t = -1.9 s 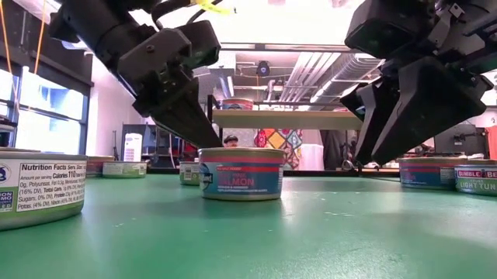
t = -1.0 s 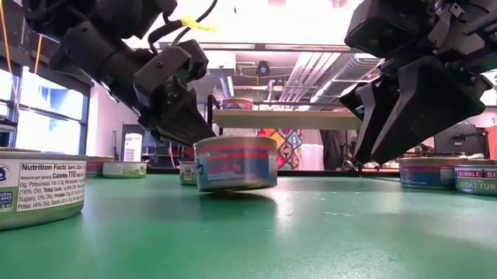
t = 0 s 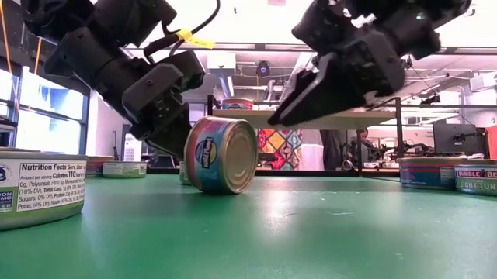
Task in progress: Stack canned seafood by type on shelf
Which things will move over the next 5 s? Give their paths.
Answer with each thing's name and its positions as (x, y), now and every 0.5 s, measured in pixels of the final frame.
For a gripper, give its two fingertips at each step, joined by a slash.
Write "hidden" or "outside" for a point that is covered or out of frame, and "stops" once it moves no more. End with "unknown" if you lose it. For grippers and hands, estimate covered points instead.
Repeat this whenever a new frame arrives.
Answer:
blue and pink salmon can: (221, 155) (226, 155) (228, 155) (240, 155) (265, 153) (271, 103) (275, 90) (276, 100) stops
robot's left gripper: (213, 165)/(213, 165) (236, 131)/(236, 131) (200, 120)/(200, 120) (221, 148)/(221, 148) (192, 151)/(192, 151) (192, 150)/(192, 150) (197, 144)/(197, 144) stops
robot's right gripper: (280, 122)/(267, 123) (265, 91)/(248, 97) (235, 98)/(223, 105) (237, 136)/(222, 134) (260, 143)/(250, 132) (269, 63)/(269, 52) (265, 96)/(265, 86) (265, 97)/(266, 85) (269, 70)/(270, 66) (273, 99)/(274, 98) (273, 97)/(273, 97)

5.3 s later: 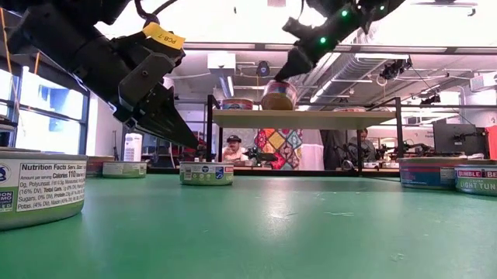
blue and pink salmon can: (279, 97) (276, 101) (274, 105) (272, 106) stops
robot's left gripper: (197, 144)/(197, 144) (197, 144)/(197, 144) (198, 143)/(198, 143) (200, 141)/(200, 141) (200, 141)/(200, 141) (206, 138)/(206, 138) (215, 104)/(216, 104) (234, 75)/(234, 75) (235, 96)/(235, 96) (234, 102)/(234, 102) (233, 92)/(233, 92)
robot's right gripper: (276, 80)/(276, 80) (281, 94)/(281, 94) (277, 105)/(277, 105) (271, 100)/(271, 100) (264, 84)/(264, 84) (277, 105)/(277, 105) (274, 114)/(274, 114) (270, 93)/(270, 93) (304, 93)/(304, 93) (322, 76)/(322, 76) (325, 76)/(325, 76)

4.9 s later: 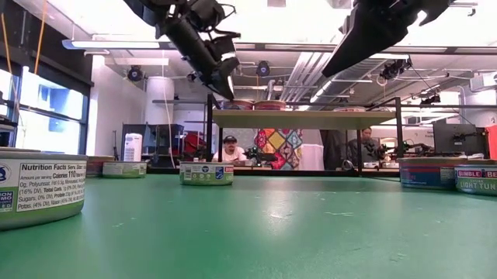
green Bumble Bee tuna can: (483, 180) (483, 180) (483, 180) (483, 180) (466, 181) (414, 182) (368, 183) (352, 182) (335, 181) stops
robot's left gripper: (233, 97)/(233, 97) (226, 75)/(226, 75) (223, 76)/(223, 76) (207, 87)/(207, 87) (211, 85)/(211, 85) (227, 65)/(227, 65) (246, 68)/(246, 68) (303, 105)/(303, 105) (305, 163)/(305, 163) (271, 175)/(271, 175) (310, 157)/(310, 157)
robot's right gripper: (325, 75)/(325, 75) (310, 95)/(310, 95) (327, 95)/(327, 95) (397, 116)/(394, 117) outside (397, 110)/(386, 121) (414, 183)/(404, 183) (391, 143)/(383, 141) (405, 134)/(397, 138) (412, 127)/(402, 133) (408, 125)/(399, 130)

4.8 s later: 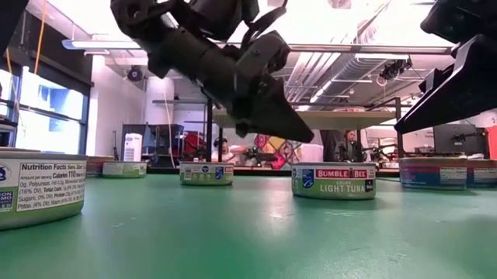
green Bumble Bee tuna can: (334, 181) (332, 181) (330, 175) (327, 166) (321, 159) (317, 152) (321, 143) (325, 133) (328, 115) (332, 92) (325, 102)
robot's left gripper: (310, 137)/(310, 137) (307, 164)/(307, 164) (303, 168)/(303, 168) (301, 169)/(301, 169) (301, 170)/(301, 170) (296, 177)/(296, 177) (299, 174)/(299, 174) (282, 155)/(282, 155) (269, 119)/(269, 119) stops
robot's right gripper: (408, 126)/(399, 130) (408, 124)/(398, 129) (420, 87)/(398, 96) (395, 122)/(361, 115) (381, 164)/(346, 130) (332, 161)/(319, 131) (297, 149)/(288, 131) (304, 162)/(300, 156) (342, 68)/(339, 62) (333, 97)/(332, 91) (333, 102)/(329, 91)

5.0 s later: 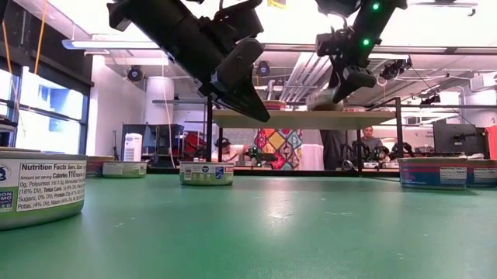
green Bumble Bee tuna can: (325, 102) (323, 108) (323, 108) (320, 110) stops
robot's left gripper: (268, 117)/(268, 117) (268, 117)/(268, 117) (268, 118)/(268, 118) (268, 118)/(268, 118) (267, 118)/(267, 118) (267, 118)/(267, 118) (267, 118)/(267, 118) (266, 119)/(266, 119) (226, 125)/(226, 125) (193, 120)/(193, 120) (141, 116)/(141, 116)
robot's right gripper: (333, 102)/(329, 91) (331, 92)/(330, 88) (321, 104)/(322, 104) (313, 107)/(313, 107) (307, 86)/(307, 85) (313, 100)/(313, 100) (325, 106)/(326, 106) (317, 90)/(317, 90) (317, 91)/(317, 91) (356, 83)/(356, 83) (352, 97)/(352, 97)

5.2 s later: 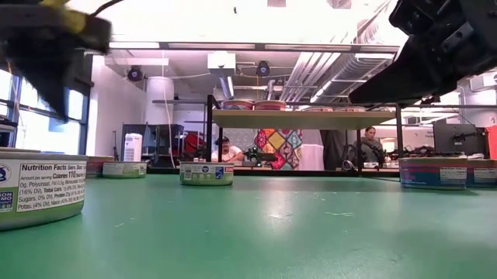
blue and pink salmon can: (6, 174) (22, 174) (140, 172) (144, 172) (139, 153) (162, 154) (187, 156) (196, 156) (207, 133) (241, 55) (243, 91)
robot's left gripper: (69, 122)/(69, 122) (43, 154)/(43, 154) (145, 70)/(145, 70) (137, 159)/(137, 159) (129, 171)/(129, 171) (149, 158)/(149, 158) (195, 147)/(195, 147) (192, 148)/(192, 148) (146, 134)/(146, 134) (144, 144)/(144, 144) (145, 148)/(145, 148)
robot's right gripper: (350, 99)/(350, 99) (347, 90)/(347, 90) (343, 82)/(343, 82) (328, 73)/(328, 73) (225, 86)/(224, 86) (208, 116)/(196, 103) (204, 134)/(191, 118) (208, 142)/(195, 132) (214, 128)/(204, 123) (244, 48)/(247, 37) (241, 94)/(243, 82)

